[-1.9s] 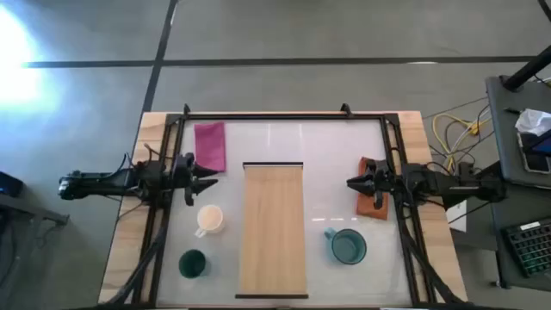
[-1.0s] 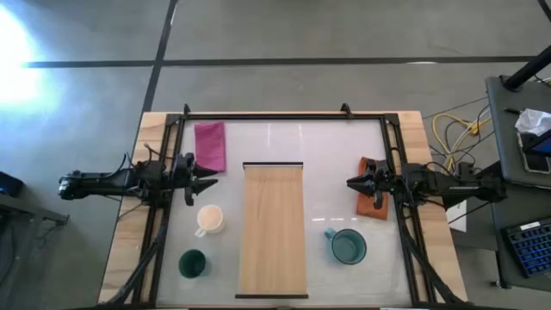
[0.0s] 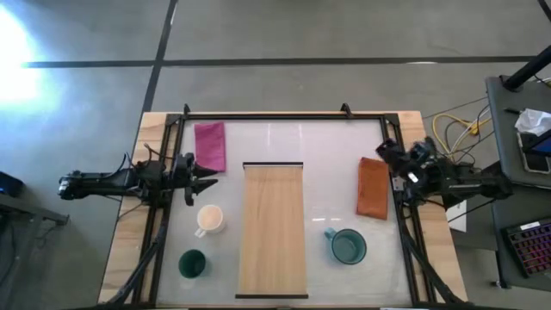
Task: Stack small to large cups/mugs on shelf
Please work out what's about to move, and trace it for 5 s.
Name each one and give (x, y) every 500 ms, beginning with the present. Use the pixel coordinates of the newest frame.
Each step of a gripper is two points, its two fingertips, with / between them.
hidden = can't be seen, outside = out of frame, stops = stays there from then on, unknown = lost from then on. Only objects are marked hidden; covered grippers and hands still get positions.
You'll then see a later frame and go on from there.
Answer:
white mug: (210, 220) (210, 220) (210, 220) (210, 220) (210, 220) (210, 220) (211, 217) (214, 197) (260, 182) (273, 189) (274, 187)
robot's left gripper: (217, 173)/(218, 180) (202, 143)/(202, 149) (208, 148)/(210, 153) (206, 169)/(208, 178) (203, 189)/(205, 197) (205, 198)/(207, 206) (207, 204)/(208, 209) (217, 182)/(217, 182) (264, 167)/(264, 167) (277, 176)/(277, 176) (278, 166)/(276, 173)
robot's right gripper: (386, 148)/(384, 145) (379, 115)/(378, 113) (363, 106)/(363, 105) (353, 120)/(356, 120) (347, 130)/(353, 131) (343, 135)/(350, 135) (344, 135)/(350, 135) (350, 132)/(357, 133) (333, 152)/(339, 152) (326, 157)/(331, 156) (324, 157)/(329, 155)

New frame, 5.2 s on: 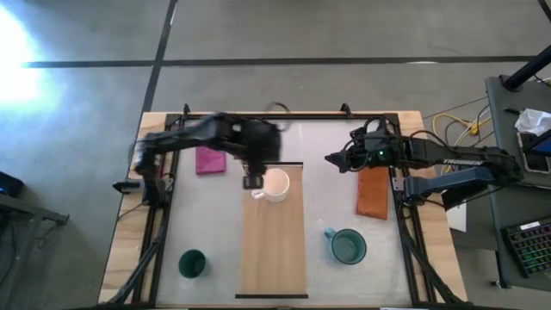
large teal mug: (347, 246) (347, 246) (347, 246) (347, 246) (347, 246) (347, 246) (347, 246) (347, 246) (345, 246) (329, 245) (305, 242)
robot's left gripper: (264, 158)/(264, 167) (247, 191)/(247, 192) (256, 211)/(256, 211) (257, 197)/(257, 198) (257, 194)/(258, 194) (247, 211)/(249, 215) (240, 222)/(243, 229) (239, 225)/(242, 232) (226, 225)/(229, 231) (211, 241)/(213, 244) (212, 252)/(214, 254)
robot's right gripper: (325, 156)/(330, 155) (303, 158)/(304, 157) (285, 153)/(285, 153) (283, 170)/(283, 170) (291, 173)/(291, 173) (336, 183)/(339, 180) (359, 226)/(366, 221) (353, 236)/(359, 232) (352, 236)/(352, 236) (345, 232)/(346, 231) (313, 224)/(313, 223)

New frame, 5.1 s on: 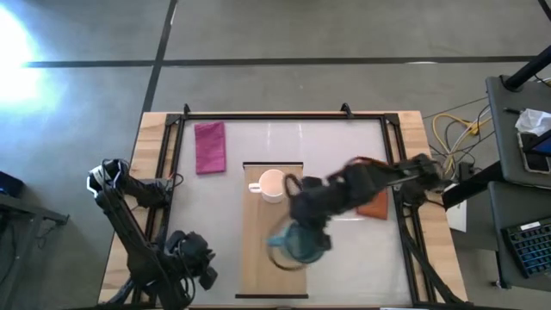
large teal mug: (300, 242) (286, 237) (276, 230) (275, 230) (275, 230) (274, 229) (272, 228) stops
robot's left gripper: (212, 254)/(214, 256) (213, 254)/(215, 257) (213, 253)/(215, 256) (216, 251)/(217, 253) (228, 239)/(230, 242) (233, 233)/(235, 236) (234, 228)/(236, 231) (201, 242)/(205, 247) (184, 255)/(187, 265) (183, 251)/(187, 260) (188, 256)/(188, 257)
robot's right gripper: (300, 223)/(300, 223) (282, 220)/(282, 220) (277, 219)/(276, 213) (289, 201)/(290, 193) (313, 229)/(314, 227) (294, 247)/(294, 247) (286, 244)/(286, 244) (317, 245)/(319, 241) (323, 256)/(329, 245) (328, 251)/(334, 240) (332, 245)/(337, 236)

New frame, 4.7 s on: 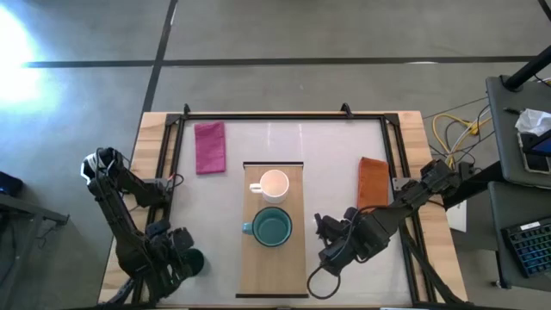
dark green cup: (194, 263) (196, 267) (216, 269) (249, 270) (268, 272) (269, 273) (270, 268) stops
robot's left gripper: (183, 246)/(187, 255) (191, 260)/(191, 260) (209, 259)/(209, 259) (249, 253)/(249, 253) (263, 258)/(263, 258) (265, 256)/(266, 260) (265, 252)/(268, 259) (260, 250)/(262, 258) (256, 264)/(253, 275) (240, 241)/(234, 251) (210, 194)/(207, 202)
robot's right gripper: (330, 249)/(336, 238) (332, 238)/(337, 231) (334, 238)/(336, 235) (314, 260)/(314, 260) (294, 270)/(294, 270) (287, 275)/(287, 275) (284, 276)/(284, 276) (296, 264)/(296, 264) (329, 253)/(329, 253) (342, 236)/(342, 236) (373, 188)/(373, 188)

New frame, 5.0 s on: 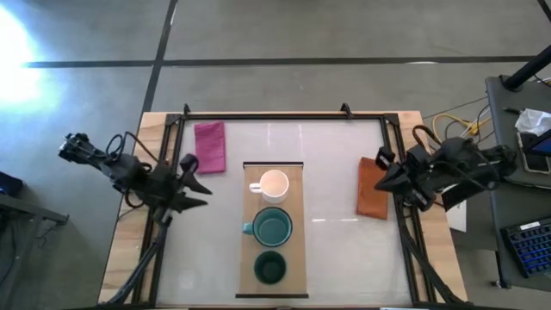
robot's left gripper: (210, 194)/(207, 202) (188, 170)/(185, 177) (199, 183)/(196, 190) (212, 191)/(210, 197) stops
robot's right gripper: (373, 188)/(373, 188) (377, 177)/(377, 177) (375, 180)/(375, 180) (360, 188)/(360, 188) (352, 185)/(352, 185) (348, 178)/(348, 178) stops

